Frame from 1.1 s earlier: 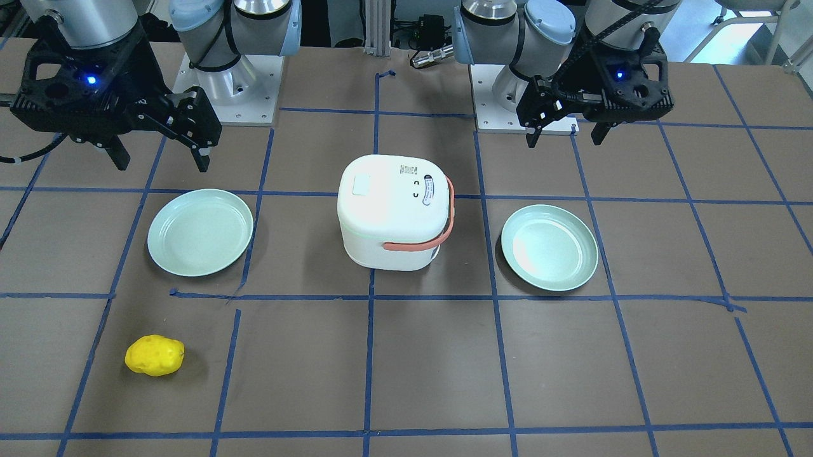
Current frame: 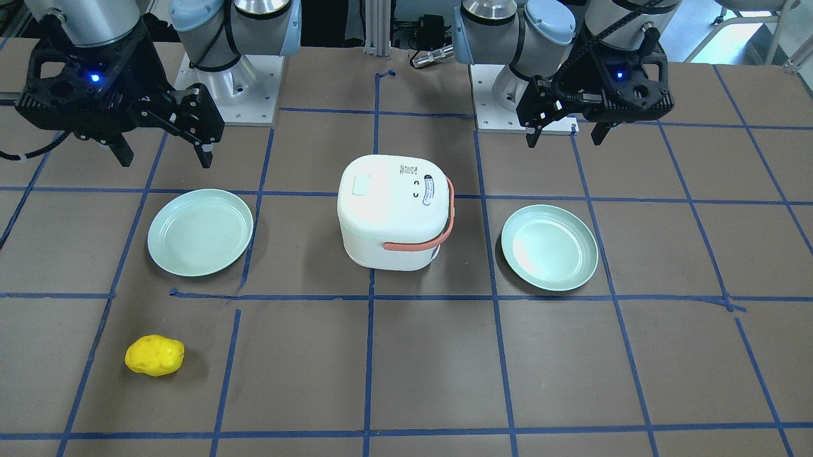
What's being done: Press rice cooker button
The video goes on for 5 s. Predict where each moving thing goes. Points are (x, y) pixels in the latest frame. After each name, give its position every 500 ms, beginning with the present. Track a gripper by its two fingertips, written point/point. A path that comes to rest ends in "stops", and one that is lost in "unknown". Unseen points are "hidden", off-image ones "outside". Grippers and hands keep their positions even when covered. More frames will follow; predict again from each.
robot's right gripper: (205, 164)/(132, 161) (206, 164)/(133, 161) (210, 164)/(154, 163) (242, 163)/(234, 164) (307, 157)/(307, 157) (342, 162)/(342, 162) (353, 174)/(352, 174) (353, 176)/(353, 176) (354, 180)/(354, 180) stops

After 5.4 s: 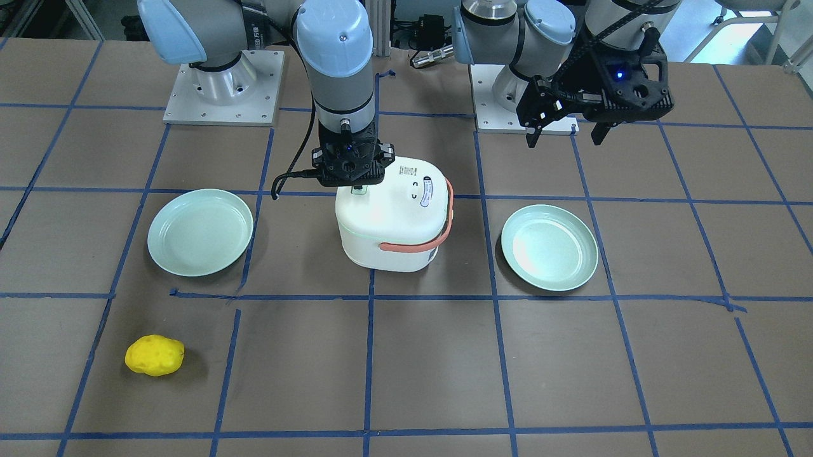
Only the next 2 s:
robot's right gripper: (355, 186)/(355, 186) (353, 185)/(323, 185) (292, 183)/(225, 181) (235, 177)/(163, 172) (232, 173)/(160, 169)

